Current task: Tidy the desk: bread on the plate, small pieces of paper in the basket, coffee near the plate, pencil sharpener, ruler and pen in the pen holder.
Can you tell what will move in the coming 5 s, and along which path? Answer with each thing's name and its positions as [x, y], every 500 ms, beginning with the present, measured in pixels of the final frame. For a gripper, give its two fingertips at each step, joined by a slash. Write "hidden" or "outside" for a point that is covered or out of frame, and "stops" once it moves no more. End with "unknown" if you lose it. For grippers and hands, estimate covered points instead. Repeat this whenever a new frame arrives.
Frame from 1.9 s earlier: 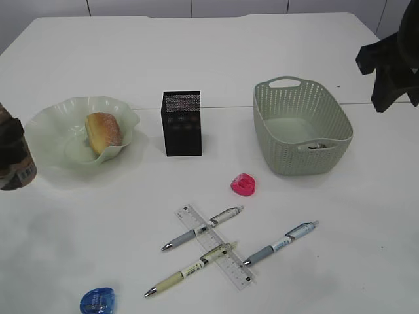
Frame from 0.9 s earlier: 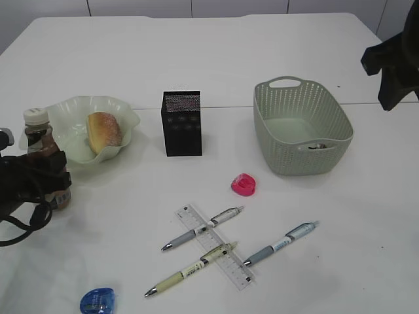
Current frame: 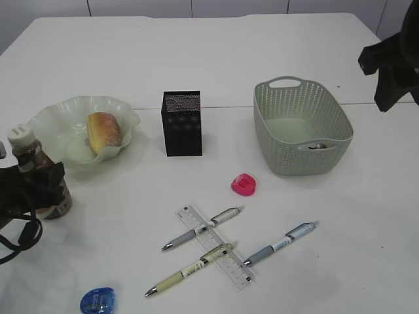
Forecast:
robot's left gripper: [38, 171]/[65, 172] [37, 167]/[68, 169] [31, 145]/[63, 147] [11, 105]/[45, 106] outside/[5, 104] outside outside outside outside outside outside
robot's right gripper: [386, 104]/[417, 98] [385, 104]/[416, 99] [385, 104]/[416, 99] [385, 104]/[415, 98] [353, 88]/[383, 87] [313, 103]/[343, 102] [274, 141]/[297, 134] [254, 157]/[266, 145] [236, 167]/[247, 155] [236, 170]/[248, 158] [237, 170]/[253, 156]

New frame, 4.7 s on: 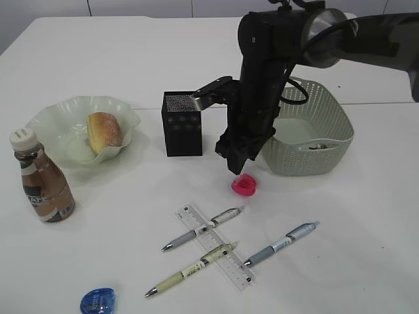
robot's right gripper: [236, 169]/[250, 157] [239, 169]/[255, 155] [239, 167]/[257, 154] [243, 163]/[263, 151] [243, 155]/[262, 143] [239, 138]/[261, 125] [248, 159]/[271, 146] [248, 172]/[269, 157] [246, 181]/[266, 165] [237, 179]/[256, 161] [232, 175]/[249, 157]

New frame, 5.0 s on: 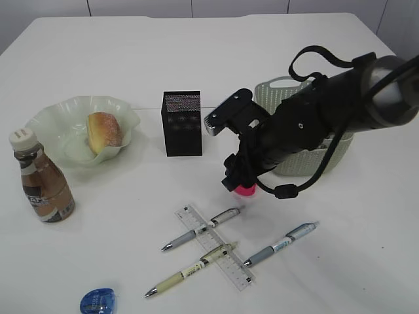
robot's right gripper: [232, 176]/[249, 159] [234, 181]/[250, 163] [237, 187]/[253, 169] [236, 187]/[251, 169] [235, 187]/[250, 168] [235, 187]/[250, 169] [237, 188]/[252, 169] [238, 182]/[252, 163] [239, 165]/[255, 147] [232, 159]/[251, 142] [225, 170]/[245, 152]

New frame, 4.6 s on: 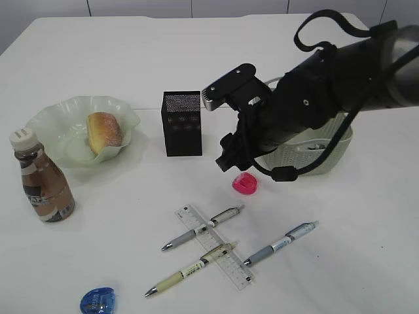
robot's right gripper: [229, 158]/[249, 141] [226, 175]/[246, 157] [226, 176]/[246, 158] [226, 174]/[250, 160] [226, 174]/[251, 161] [224, 191]/[241, 168] [235, 174]/[252, 152] [232, 176]/[249, 155] [234, 183]/[250, 162] [236, 186]/[252, 165] [237, 191]/[253, 170]

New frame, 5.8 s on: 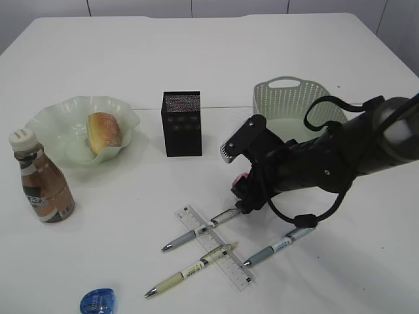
pink pencil sharpener: [245, 184] [242, 184] [240, 184] [238, 185] [237, 186] [237, 186] [235, 186] [233, 187] [232, 181] [230, 167] [223, 137]
robot's right gripper: [237, 193]/[254, 172] [238, 196]/[254, 176] [232, 199]/[249, 179] [229, 201]/[246, 181] [231, 201]/[249, 182] [232, 201]/[250, 181] [230, 198]/[245, 180] [231, 196]/[243, 182] [230, 194]/[242, 180] [228, 178]/[241, 164] [226, 153]/[240, 140]

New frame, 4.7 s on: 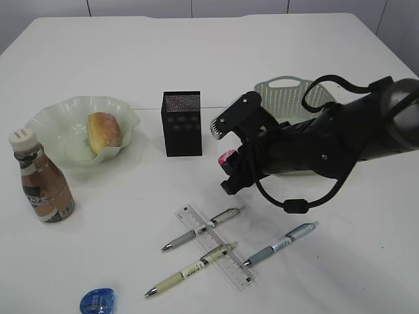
pink pencil sharpener: [230, 160] [218, 119] [206, 75] [190, 65] [185, 82] [182, 90] [180, 85] [179, 87] hidden hidden hidden
robot's right gripper: [228, 168]/[240, 155] [221, 140]/[235, 128] [202, 83]/[219, 74] [187, 72]/[204, 65] [181, 88]/[197, 83] [180, 96]/[195, 90] [177, 90]/[192, 84] [177, 98]/[193, 92] [177, 100]/[197, 93] [182, 75]/[204, 70] [210, 53]/[236, 53]

